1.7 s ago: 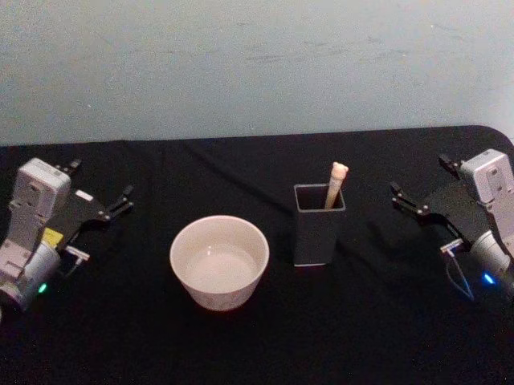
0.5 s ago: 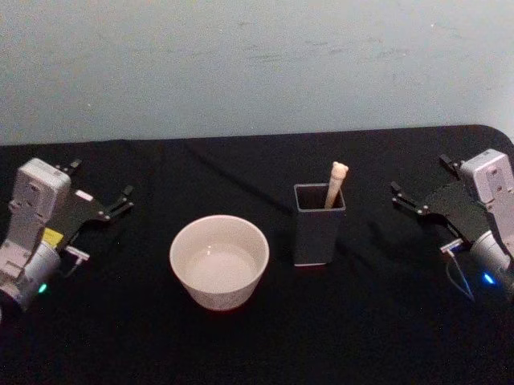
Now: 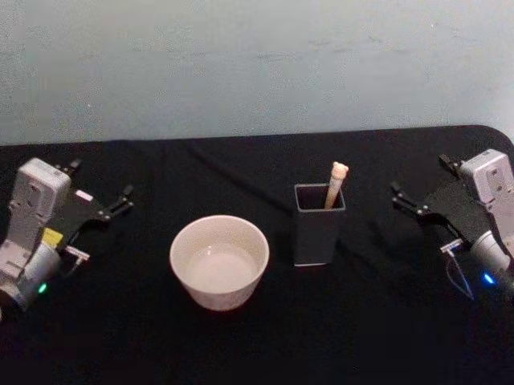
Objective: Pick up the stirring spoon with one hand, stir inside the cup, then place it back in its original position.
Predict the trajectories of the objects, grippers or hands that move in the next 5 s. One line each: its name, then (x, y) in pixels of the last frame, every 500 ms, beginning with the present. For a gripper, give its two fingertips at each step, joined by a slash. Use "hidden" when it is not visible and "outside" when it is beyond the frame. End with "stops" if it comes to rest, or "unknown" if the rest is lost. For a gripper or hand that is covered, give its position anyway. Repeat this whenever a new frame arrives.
metal spoon with cream handle: (327, 209) (327, 209) (327, 209) (327, 209) (327, 209) (327, 209) (327, 209) (327, 209) (327, 202) (329, 182) (328, 136)
robot's right gripper: (397, 186)/(443, 160) (397, 186)/(443, 160) (378, 184)/(422, 158) (350, 199)/(387, 169) (325, 190)/(362, 164) (316, 186)/(351, 160) (318, 184)/(349, 162) (327, 178)/(341, 168) (331, 177)/(339, 171) (334, 147)/(343, 140) (351, 88)/(361, 81)

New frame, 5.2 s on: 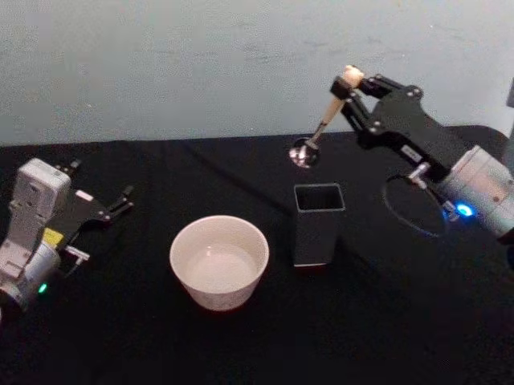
metal spoon with cream handle: (326, 119) (255, 172) (236, 201) (222, 225) (229, 225) (224, 236) (211, 253) (218, 232) (236, 227) (238, 244) (218, 253)
robot's right gripper: (338, 84)/(347, 76) (262, 139)/(270, 130) (230, 190)/(237, 179) (217, 204)/(223, 193) (218, 205)/(225, 195) (236, 216)/(242, 205) (208, 241)/(215, 229) (212, 206)/(219, 196) (231, 203)/(238, 193) (235, 230)/(241, 219) (207, 228)/(214, 216)

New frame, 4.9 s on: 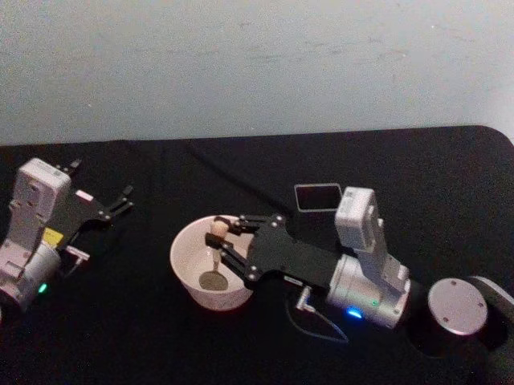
metal spoon with cream handle: (216, 257) (226, 238) (236, 226) (240, 246) (212, 246) (218, 226) (233, 221) (231, 242) (219, 251) (213, 232) (227, 210)
robot's right gripper: (211, 235)/(217, 223) (220, 202)/(227, 192) (236, 200)/(243, 190) (237, 223)/(244, 212) (202, 231)/(209, 220) (214, 197)/(222, 188) (226, 196)/(234, 187) (238, 217)/(245, 206) (211, 234)/(217, 223) (209, 202)/(217, 192) (219, 196)/(227, 187)

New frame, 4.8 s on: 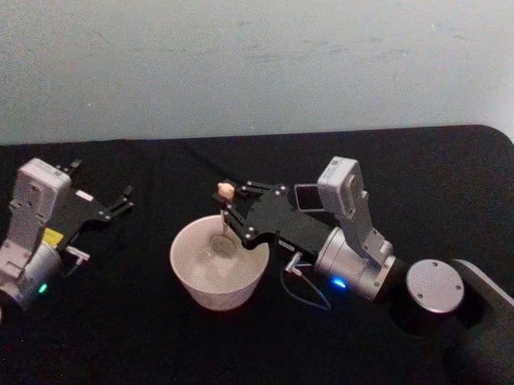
metal spoon with cream handle: (224, 221) (231, 194) (238, 167) (263, 144) (316, 126) (321, 156) (321, 180) (323, 193) (324, 205) (324, 210) (325, 210)
robot's right gripper: (219, 196)/(226, 187) (219, 197)/(226, 187) (223, 172)/(231, 162) (275, 92)/(285, 82) (322, 96)/(332, 87) (326, 124)/(336, 116) (324, 150)/(334, 144) (327, 168)/(336, 164) (326, 177)/(336, 173) (325, 181)/(335, 176) (318, 182)/(339, 172)

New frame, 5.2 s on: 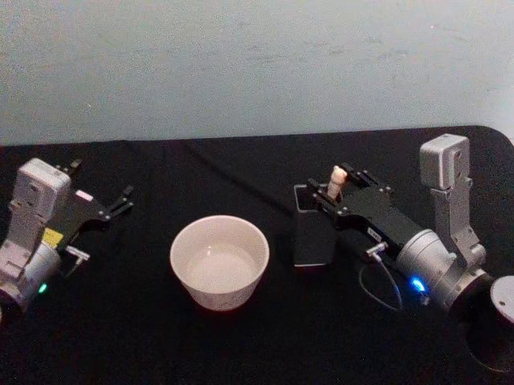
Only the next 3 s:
robot's right gripper: (314, 184)/(343, 170) (307, 185)/(351, 164) (356, 118)/(407, 102) (364, 182)/(411, 164) (360, 196)/(406, 178) stops

